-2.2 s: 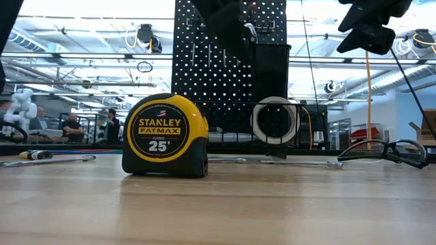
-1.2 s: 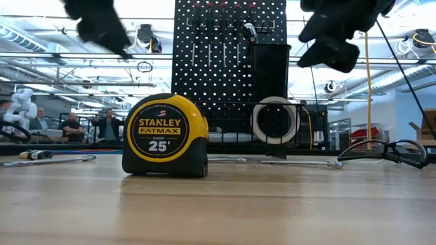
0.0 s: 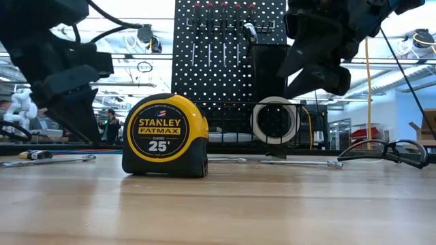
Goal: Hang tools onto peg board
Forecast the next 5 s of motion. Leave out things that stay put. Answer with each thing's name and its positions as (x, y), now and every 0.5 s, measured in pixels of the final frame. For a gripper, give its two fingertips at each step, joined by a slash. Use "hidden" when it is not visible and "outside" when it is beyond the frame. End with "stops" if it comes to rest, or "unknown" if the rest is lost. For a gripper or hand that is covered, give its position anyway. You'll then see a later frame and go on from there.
small silver wrench: (50, 161) (50, 161) (55, 160) (77, 160) (103, 162) stops
robot's left gripper: (90, 141)/(98, 142) (82, 154)/(93, 154) (88, 161)/(97, 163) (103, 157)/(105, 157) (111, 147)/(111, 147) (92, 117)/(92, 117) (79, 56)/(79, 56) (74, 52)/(74, 52) (71, 55)/(71, 55) (71, 64)/(71, 64) (71, 66)/(71, 66)
robot's right gripper: (277, 79)/(283, 97) (268, 74)/(275, 92) (268, 74)/(275, 93) (268, 74)/(275, 93) (268, 73)/(274, 92) (200, 19)/(205, 34) (127, 47)/(128, 47) (106, 96)/(106, 96) (119, 126)/(119, 126) (119, 144)/(119, 144) (116, 149)/(116, 149)

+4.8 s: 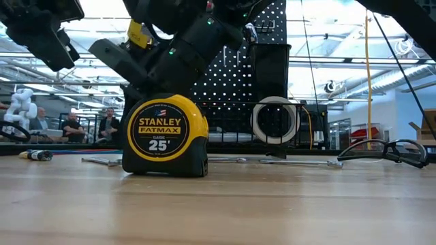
yellow and black tape measure: (166, 135) (166, 135) (166, 135) (166, 135) (166, 135) (166, 136) (186, 116) (276, 42) (365, 84) (435, 122) (435, 142)
robot's left gripper: (71, 66)/(71, 66) (71, 66)/(71, 66) (72, 66)/(72, 66) (76, 61)/(76, 61) (77, 59)/(77, 59) (77, 59)/(77, 59) (77, 59)/(77, 59) (85, 51)/(85, 51) (108, 48)/(108, 48) (154, 62)/(154, 62) (171, 45)/(171, 45)
robot's right gripper: (118, 147)/(118, 147) (112, 135)/(112, 135) (132, 78)/(138, 83) (142, 66)/(169, 97) (141, 85)/(168, 104) (143, 133)/(171, 139) (168, 130)/(187, 132) (264, 9)/(267, 29) (423, 59)/(422, 77) (432, 120)/(434, 126) outside

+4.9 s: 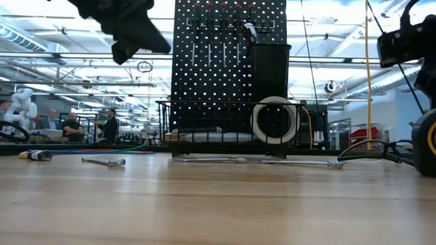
small silver wrench: (103, 162) (103, 162) (103, 162) (103, 162) (103, 162) (103, 162) (103, 162) (103, 162) (96, 156) stops
robot's left gripper: (169, 49)/(169, 49) (169, 44)/(169, 44) (148, 50)/(148, 50) (109, 68)/(109, 68) (104, 78)/(104, 78) (106, 77)/(106, 77) (105, 91)/(105, 90) (104, 102)/(103, 97) (110, 100)/(106, 95) (91, 129)/(77, 128) (89, 153)/(72, 155)
robot's right gripper: outside outside (360, 45)/(364, 62) outside/(224, 22) (130, 40)/(147, 53) (95, 89)/(96, 89) (106, 140)/(106, 140) (114, 149)/(114, 149) (116, 169)/(116, 169) (116, 176)/(116, 176) (114, 176)/(114, 176)

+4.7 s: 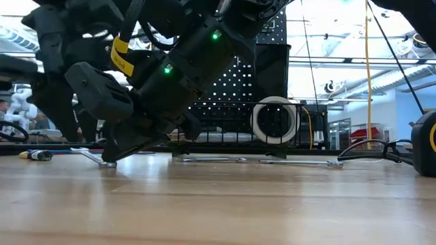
small silver wrench: (93, 157) (94, 157) (94, 158) (95, 158) (96, 154) (98, 151) (95, 125) (92, 100) hidden hidden hidden
robot's left gripper: (89, 141)/(74, 142) (96, 152)/(81, 155) (110, 142)/(94, 146) (99, 158)/(81, 161) (90, 166)/(80, 167) (89, 161)/(85, 162) (99, 138)/(96, 139) (120, 45)/(117, 43) outside outside outside
robot's right gripper: (115, 176)/(115, 176) (113, 176)/(113, 176) (112, 177)/(112, 177) (112, 177)/(112, 177) (106, 175)/(106, 175) (113, 156)/(118, 155) (169, 117)/(179, 111) (240, 43)/(245, 42) outside outside outside

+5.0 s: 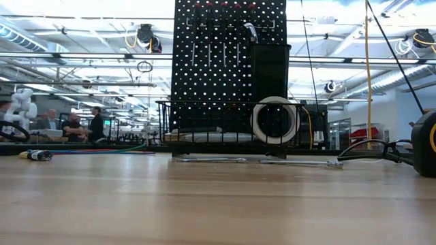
small silver wrench: hidden hidden hidden hidden hidden hidden (281, 4) (276, 20) hidden hidden hidden
robot's right gripper: outside outside outside outside outside outside outside (268, 19)/(269, 20) (268, 34)/(270, 35) (264, 35)/(274, 40) outside

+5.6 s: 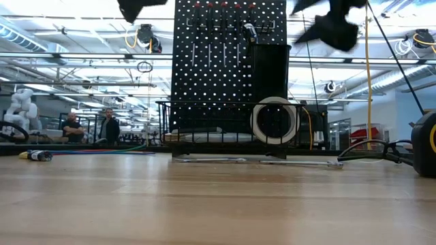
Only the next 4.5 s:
large silver wrench: (301, 163) (301, 163) (301, 163) (301, 163) (307, 165) (279, 140) (273, 160) (271, 169) stops
robot's left gripper: outside (210, 21)/(208, 6) (215, 19)/(214, 2) (204, 43)/(205, 25) (203, 41)/(204, 24) (201, 48)/(200, 33) (198, 114)/(194, 108) (229, 112)/(222, 107) (238, 127)/(233, 125) (254, 133)/(251, 134)
robot's right gripper: (286, 16)/(291, 42) (301, 132)/(311, 135) (303, 151)/(310, 147) (306, 173)/(310, 170) (324, 179)/(325, 178) (290, 138)/(290, 138) (290, 162)/(290, 162) (275, 166)/(275, 166) (274, 145)/(276, 148) (285, 188)/(288, 185)

